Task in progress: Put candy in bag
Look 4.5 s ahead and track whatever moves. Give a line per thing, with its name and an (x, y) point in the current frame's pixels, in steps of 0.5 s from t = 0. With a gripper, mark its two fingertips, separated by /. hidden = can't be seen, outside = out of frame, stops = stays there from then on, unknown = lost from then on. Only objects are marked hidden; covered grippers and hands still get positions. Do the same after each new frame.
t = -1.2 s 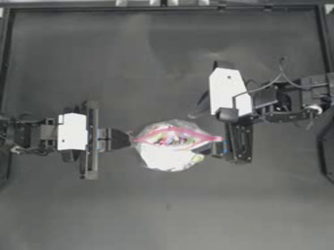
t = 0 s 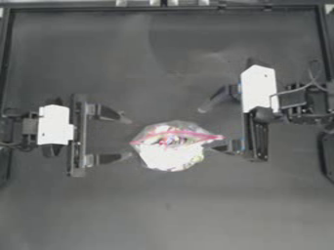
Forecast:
left gripper: (131, 122)/(131, 154) (120, 119)/(120, 151) (107, 116)/(107, 149) (97, 114)/(97, 148) (89, 114)/(89, 148) (82, 115)/(81, 149) (74, 114)/(72, 149) (65, 112)/(63, 147) (59, 110)/(57, 146) (54, 109)/(52, 145)
right gripper: (198, 111)/(204, 147) (209, 106)/(214, 145) (216, 104)/(220, 143) (222, 102)/(223, 140) (230, 99)/(231, 137) (238, 97)/(239, 136) (247, 95)/(248, 134) (254, 92)/(255, 132) (259, 90)/(260, 131) (263, 89)/(264, 130)

